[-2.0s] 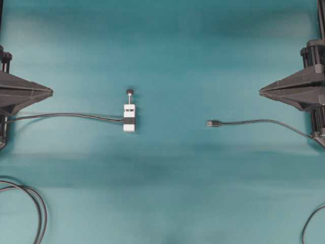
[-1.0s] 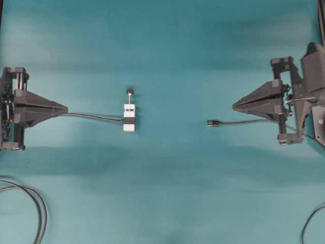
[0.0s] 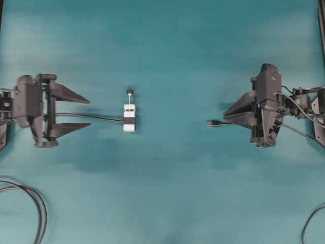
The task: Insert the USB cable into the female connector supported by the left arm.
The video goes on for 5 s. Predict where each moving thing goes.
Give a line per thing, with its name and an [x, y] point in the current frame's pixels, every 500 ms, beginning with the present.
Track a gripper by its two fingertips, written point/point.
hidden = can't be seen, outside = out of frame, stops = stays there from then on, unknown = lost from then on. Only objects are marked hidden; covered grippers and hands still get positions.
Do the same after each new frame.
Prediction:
black USB cable plug: [213, 123] [213, 123] [213, 123] [213, 123] [213, 123] [211, 124] [211, 124] [217, 125] [211, 117] [194, 115] [174, 118]
left gripper: [90, 102]/[91, 124] [95, 102]/[96, 124] [97, 102]/[99, 124] [97, 102]/[99, 124] [97, 102]/[99, 124] [97, 102]/[99, 124] [97, 103]/[98, 124] [97, 103]/[98, 124] [100, 104]/[101, 125] [107, 105]/[108, 125] [110, 105]/[110, 126]
right gripper: [223, 115]/[223, 118] [221, 114]/[221, 126] [219, 114]/[219, 129] [218, 116]/[217, 129] [217, 117]/[216, 127] [211, 121]/[211, 126] [211, 122]/[211, 127] [217, 123]/[217, 127] [213, 115]/[212, 120] [197, 113]/[196, 118] [177, 116]/[176, 121]

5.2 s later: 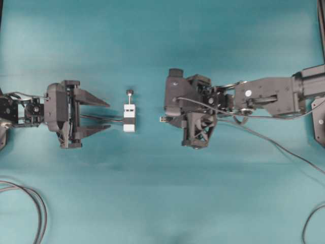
black USB cable plug: [167, 119] [155, 120] [150, 120] [145, 121] [142, 123] stops
left gripper: [110, 106]/[111, 126] [116, 106]/[117, 126] [118, 105]/[119, 125] [120, 105]/[121, 125] [120, 106]/[121, 126] [119, 106]/[120, 126] [119, 107]/[120, 126] [119, 107]/[120, 126] [120, 106]/[121, 126] stops
right gripper: [169, 117]/[168, 122] [157, 118]/[157, 124] [152, 118]/[152, 123] [148, 119]/[147, 124] [145, 120]/[144, 126] stops

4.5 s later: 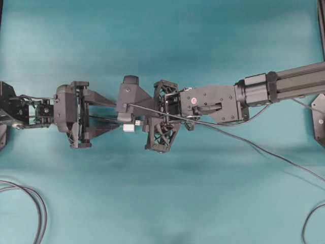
black USB cable plug: [142, 123] [141, 122] [141, 121] [141, 120] [141, 119] [140, 117] [140, 117] [139, 117] [138, 118] [139, 126] [139, 130]
white clamp with female USB connector: [129, 115] [129, 115] [129, 114] [129, 114] [129, 113] [128, 111] [128, 111] [129, 112] [129, 113] [130, 121] [130, 125]
left gripper: [120, 106]/[121, 126] [122, 106]/[123, 126] [124, 107]/[125, 126] [125, 107]/[126, 126] [125, 107]/[126, 126] [125, 106]/[126, 125] [125, 106]/[126, 125] [126, 106]/[127, 126] [127, 108]/[127, 127] [126, 114]/[126, 135] [120, 120]/[119, 142]
right gripper: [143, 120]/[143, 126] [142, 119]/[142, 125] [142, 118]/[141, 124] [141, 118]/[141, 123] [140, 116]/[140, 122] [139, 114]/[140, 120] [139, 114]/[139, 120] [138, 114]/[139, 120] [138, 115]/[139, 121] [139, 122]/[140, 130] [146, 123]/[147, 136]

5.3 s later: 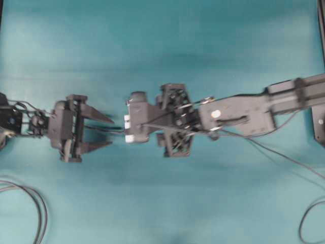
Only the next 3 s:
left gripper: [114, 123]/[113, 143] [100, 103]/[100, 126] [75, 91]/[76, 116] [51, 89]/[51, 113] [45, 96]/[45, 119] [47, 101]/[47, 123] [47, 102]/[47, 123]
right gripper: [156, 119]/[158, 138] [197, 102]/[199, 122] [241, 91]/[243, 113] [264, 89]/[265, 110] [273, 88]/[273, 109] stops

